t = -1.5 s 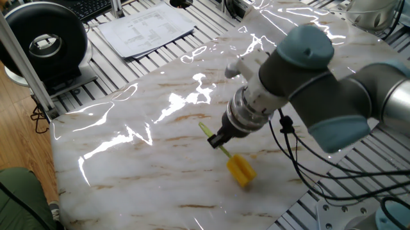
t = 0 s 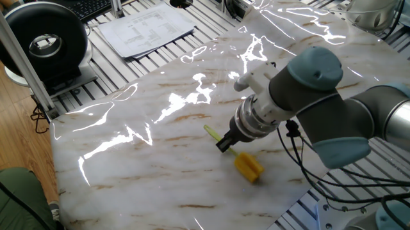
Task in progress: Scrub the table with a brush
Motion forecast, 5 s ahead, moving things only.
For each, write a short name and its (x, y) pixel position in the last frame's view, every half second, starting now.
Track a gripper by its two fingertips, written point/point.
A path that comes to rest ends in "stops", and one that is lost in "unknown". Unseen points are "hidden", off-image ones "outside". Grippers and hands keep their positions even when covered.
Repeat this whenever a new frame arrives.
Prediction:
yellow sponge brush with green handle: (237, 157) (242, 146) (246, 136) (250, 127) (252, 123) (252, 125) (249, 135) (237, 140) (242, 136) (248, 131) (248, 132)
gripper: (224, 144)/(224, 144) (228, 136)/(228, 136) (231, 128)/(231, 127) (236, 119)/(236, 119) (238, 114)/(238, 113) (237, 118)/(237, 117) (233, 125)/(233, 125) (223, 129)/(223, 129) (229, 125)/(229, 125) (232, 123)/(232, 123) (232, 124)/(232, 124)

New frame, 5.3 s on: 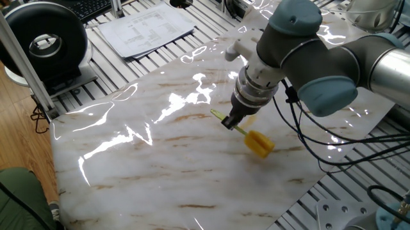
yellow sponge brush with green handle: (247, 135) (245, 135) (258, 120) (264, 112) (261, 115) (256, 120) (249, 127) (239, 133) (237, 130) (244, 125) (248, 124)
gripper: (231, 126)/(231, 126) (231, 124)/(232, 123) (243, 111)/(243, 111) (250, 104)/(250, 104) (248, 105)/(248, 104) (241, 112)/(241, 112) (233, 119)/(233, 119) (225, 123)/(225, 123) (223, 120)/(223, 120) (230, 114)/(231, 114) (234, 115)/(234, 115)

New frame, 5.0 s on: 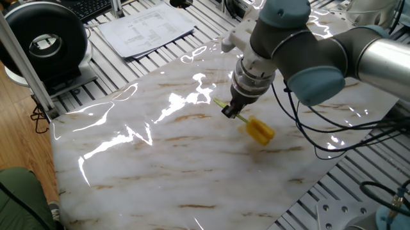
yellow sponge brush with green handle: (248, 124) (245, 114) (236, 109) (234, 110) (237, 99) (241, 96) (240, 102) (237, 107) (231, 113) (223, 117) (210, 120)
gripper: (233, 115)/(234, 115) (232, 108)/(232, 108) (221, 102)/(221, 102) (216, 106)/(217, 106) (222, 93)/(223, 93) (228, 90)/(228, 90) (226, 96)/(227, 96) (222, 102)/(223, 102) (218, 106)/(218, 105) (209, 108)/(209, 108) (198, 110)/(198, 110)

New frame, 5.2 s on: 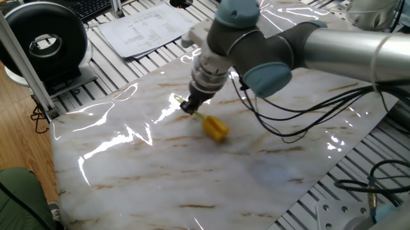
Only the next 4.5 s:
yellow sponge brush with green handle: (204, 121) (190, 120) (198, 105) (219, 100) (229, 101) (230, 103) (226, 100) (224, 96) (217, 101) (206, 116)
gripper: (191, 112)/(191, 112) (179, 111)/(179, 110) (184, 98)/(184, 98) (203, 93)/(203, 93) (215, 94)/(215, 94) (218, 97)/(218, 97) (210, 93)/(210, 93) (209, 88)/(211, 87) (199, 87)/(207, 82) (195, 89)/(206, 82)

